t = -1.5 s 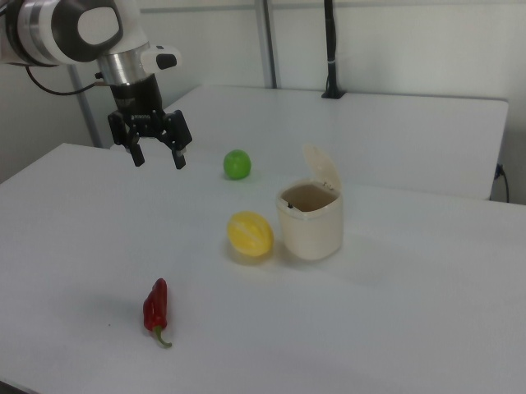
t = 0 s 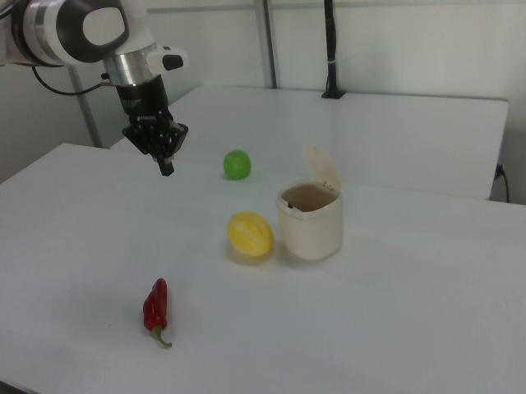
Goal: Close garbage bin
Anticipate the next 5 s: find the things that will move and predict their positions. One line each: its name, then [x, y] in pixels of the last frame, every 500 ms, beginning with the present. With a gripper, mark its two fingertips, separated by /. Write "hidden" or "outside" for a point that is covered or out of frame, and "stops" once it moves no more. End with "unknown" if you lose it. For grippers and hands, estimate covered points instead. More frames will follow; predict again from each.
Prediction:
cream bin lid: [322, 167] [322, 167] [322, 167] [322, 167] [322, 167] [322, 167] [322, 167] [320, 172] [315, 180] [311, 188] [310, 190]
gripper: [172, 175]/[169, 175] [177, 173]/[176, 173] [237, 161]/[237, 161] [289, 142]/[289, 142] [321, 126]/[321, 125] [334, 135]/[334, 134] [332, 142]/[332, 142] [323, 154]/[322, 153] [307, 173]/[307, 173] [299, 183]/[298, 183] [295, 193]/[295, 193]

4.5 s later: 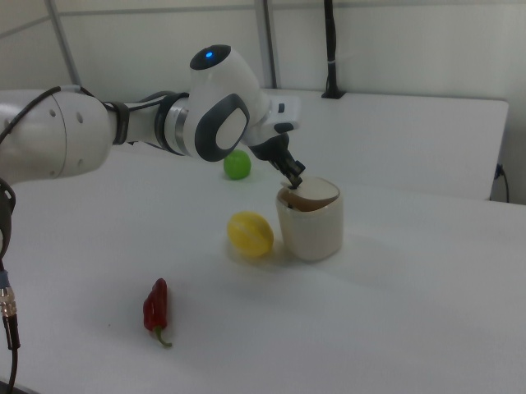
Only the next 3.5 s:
gripper: [299, 183]/[299, 183] [295, 192]/[295, 192] [295, 197]/[295, 197] [295, 197]/[295, 197] [294, 197]/[294, 197] [266, 181]/[266, 181] [201, 175]/[201, 175] [168, 172]/[164, 172]

